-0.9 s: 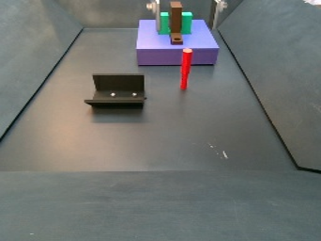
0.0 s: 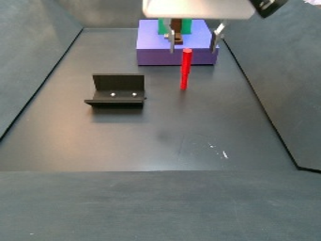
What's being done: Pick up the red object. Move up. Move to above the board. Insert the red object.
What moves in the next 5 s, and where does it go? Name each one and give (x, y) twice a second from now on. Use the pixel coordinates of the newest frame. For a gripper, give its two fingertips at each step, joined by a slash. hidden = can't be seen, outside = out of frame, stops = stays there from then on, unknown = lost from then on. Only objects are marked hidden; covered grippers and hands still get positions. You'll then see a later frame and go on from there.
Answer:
red peg: (186, 68) (186, 68) (188, 68) (188, 67) (189, 68) (187, 64) (192, 23) (195, 2) hidden hidden hidden
gripper: (171, 51)/(209, 52) (170, 59)/(205, 59) (180, 61)/(195, 61) (179, 60)/(195, 60) (180, 60)/(196, 60) (178, 53)/(194, 53) (183, 8)/(202, 9) outside outside outside outside

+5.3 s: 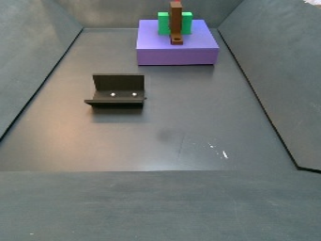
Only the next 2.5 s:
red peg: (178, 0) (178, 4) (178, 12) (178, 20) (177, 24) (177, 29)
gripper: outside outside outside (170, 12)/(184, 11) (170, 21)/(183, 20) (169, 23)/(182, 22)

